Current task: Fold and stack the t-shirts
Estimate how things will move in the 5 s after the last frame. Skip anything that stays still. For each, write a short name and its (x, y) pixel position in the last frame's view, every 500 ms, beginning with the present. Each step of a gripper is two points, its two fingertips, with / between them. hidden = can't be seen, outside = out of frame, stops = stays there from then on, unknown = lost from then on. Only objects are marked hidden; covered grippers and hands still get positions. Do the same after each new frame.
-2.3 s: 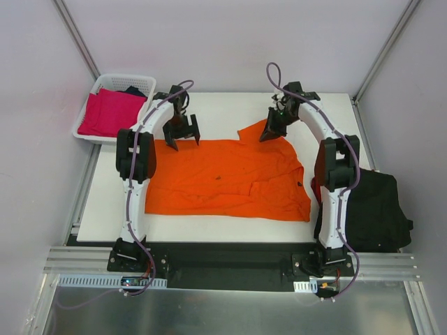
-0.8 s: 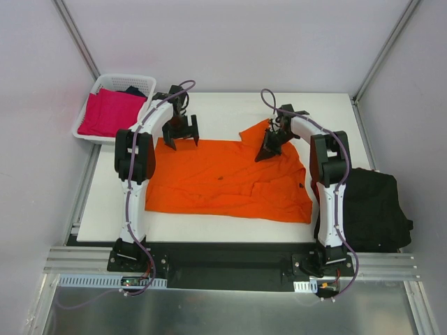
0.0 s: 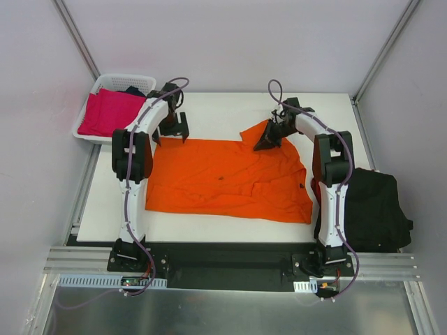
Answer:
robot's left gripper: (161, 144)/(183, 141) (157, 138)/(178, 136) (152, 138)/(172, 136) (157, 139)/(164, 137) (154, 141)/(164, 139) (156, 141)/(159, 141) (157, 142)/(158, 142) (164, 141)/(164, 141) (165, 146)/(165, 146) stops
robot's right gripper: (255, 149)/(255, 149) (257, 145)/(257, 145) (261, 151)/(261, 151) (264, 148)/(264, 148) (265, 147)/(265, 147) (265, 147)/(265, 147) (266, 147)/(266, 147) (269, 142)/(269, 142) (287, 129)/(290, 133) (283, 126)/(285, 129) (269, 125)/(271, 128)

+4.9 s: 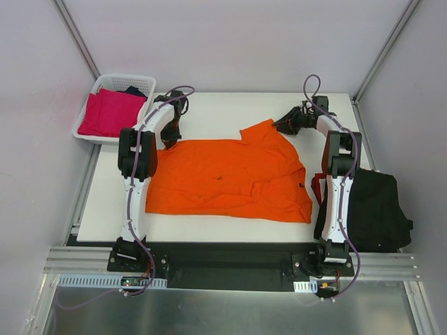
robot's left gripper: (167, 148)/(168, 148) (168, 148)/(168, 148) (168, 148)/(168, 148) (168, 148)/(168, 148) (168, 148)/(168, 148) (164, 147)/(165, 147) (164, 139)/(164, 139) (166, 140)/(166, 140) (159, 142)/(159, 142) (157, 146)/(157, 146) (154, 160)/(154, 160)
robot's right gripper: (273, 125)/(274, 129) (268, 123)/(269, 126) (269, 120)/(269, 123) (269, 118)/(270, 120) (270, 119)/(270, 119) (270, 120)/(270, 120) (268, 126)/(268, 126) (270, 127)/(270, 127) (277, 129)/(277, 129) (279, 139)/(279, 139) (283, 150)/(283, 150)

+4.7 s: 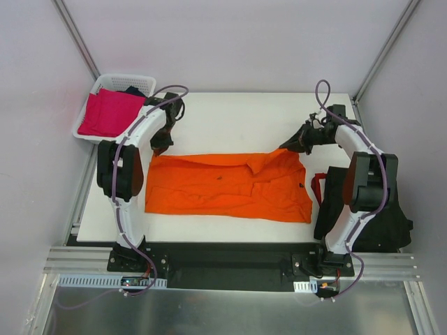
robot's left gripper: (155, 154)/(155, 154) (155, 161)/(155, 160) (152, 172)/(153, 172) (154, 175)/(154, 175) (154, 178)/(155, 178) (150, 183)/(155, 183) (147, 177)/(163, 176) (191, 176)/(192, 176) (214, 182)/(214, 182) (204, 180)/(204, 180) (201, 181)/(201, 181)
robot's right gripper: (280, 147)/(280, 147) (285, 156)/(285, 156) (290, 167)/(290, 167) (295, 175)/(295, 175) (294, 182)/(294, 182) (293, 185)/(295, 188) (293, 182)/(295, 184) (287, 179)/(287, 179) (274, 177)/(274, 177) (282, 176)/(282, 176) (271, 190)/(271, 190)

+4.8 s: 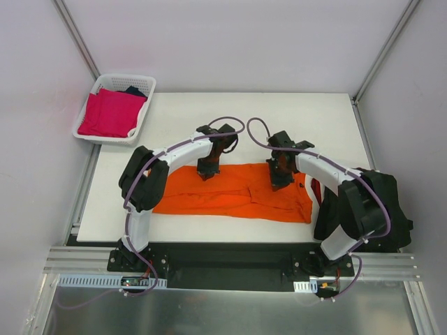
robot's left gripper: (203, 178)/(203, 178) (199, 177)/(199, 177) (199, 183)/(199, 183) (195, 193)/(195, 193) (209, 198)/(209, 198) (219, 199)/(219, 199) (220, 180)/(221, 180) (189, 196)/(189, 196) (182, 210)/(182, 210) (190, 219)/(191, 219) (201, 233)/(201, 233)
robot's right gripper: (274, 189)/(274, 189) (269, 192)/(269, 192) (275, 184)/(275, 184) (268, 172)/(268, 172) (253, 154)/(253, 154) (245, 149)/(245, 149) (252, 142)/(252, 142) (258, 168)/(258, 168) stops

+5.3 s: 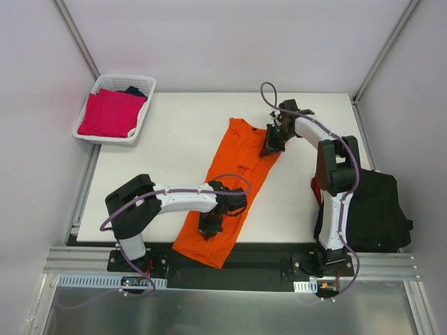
orange t-shirt: (230, 192) (234, 188) (238, 184) stops
robot's left gripper: (206, 237)/(207, 237) (222, 234)/(223, 234) (241, 231)/(242, 231) (218, 215)/(244, 217) (182, 238)/(207, 236) (206, 232)/(230, 231) (204, 239)/(228, 236) (213, 236)/(237, 232) (204, 245)/(227, 240) (213, 244)/(227, 240) (215, 245)/(229, 241)
robot's right gripper: (260, 156)/(260, 156) (260, 152)/(260, 152) (251, 139)/(251, 139) (257, 141)/(265, 146) (270, 202)/(280, 207) (273, 220)/(283, 225) (275, 243)/(284, 248) (272, 243)/(281, 247) (267, 244)/(275, 248) (261, 238)/(269, 241) (260, 232)/(267, 235)

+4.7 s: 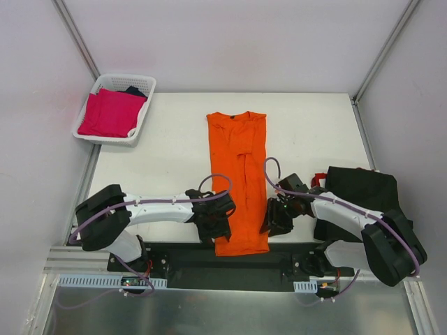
orange t-shirt: (240, 183) (240, 183) (240, 183) (240, 183) (240, 183) (239, 179) (238, 171) (238, 165) (238, 161) stops
robot's left gripper: (214, 243)/(228, 239) (216, 246)/(228, 242) (220, 248)/(232, 244) (223, 247)/(224, 247) (224, 247)/(225, 247) (223, 238)/(224, 238) (222, 219)/(222, 219) (221, 199)/(222, 198) (222, 183)/(223, 183) (222, 177)/(222, 177) (221, 171)/(221, 171)
robot's right gripper: (260, 232)/(268, 235) (259, 234)/(266, 236) (259, 245)/(266, 247) (265, 248)/(266, 248) (265, 243)/(265, 243) (261, 235)/(261, 235) (261, 214)/(262, 214) (261, 194)/(262, 194) (262, 180)/(263, 180) (261, 170)/(261, 170) (260, 166)/(260, 166)

